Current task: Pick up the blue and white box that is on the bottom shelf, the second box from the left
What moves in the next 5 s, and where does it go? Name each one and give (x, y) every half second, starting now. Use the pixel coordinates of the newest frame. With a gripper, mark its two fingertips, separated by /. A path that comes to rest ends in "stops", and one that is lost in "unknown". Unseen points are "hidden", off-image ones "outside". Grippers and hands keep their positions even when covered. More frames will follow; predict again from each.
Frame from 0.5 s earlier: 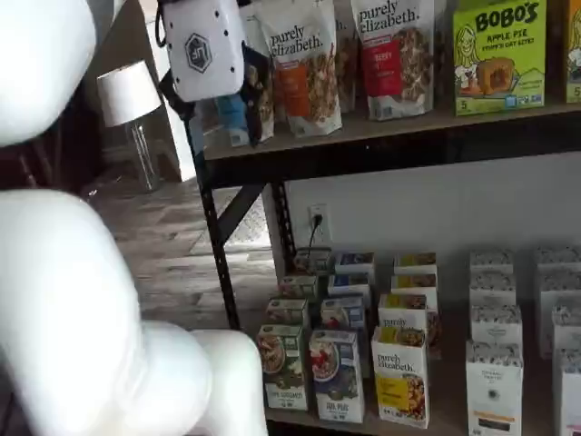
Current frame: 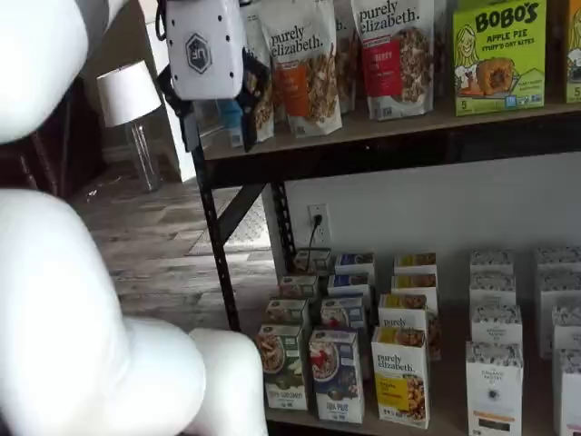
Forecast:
gripper: (193, 142)/(246, 142) (205, 155)/(256, 153) (224, 190)/(272, 190) (245, 220)/(289, 219) (254, 249)/(295, 249) (258, 273)/(298, 274) (265, 295)/(303, 296) (265, 313)/(302, 314) (272, 322)/(307, 323) (282, 328)/(317, 329) (294, 337)/(328, 337)

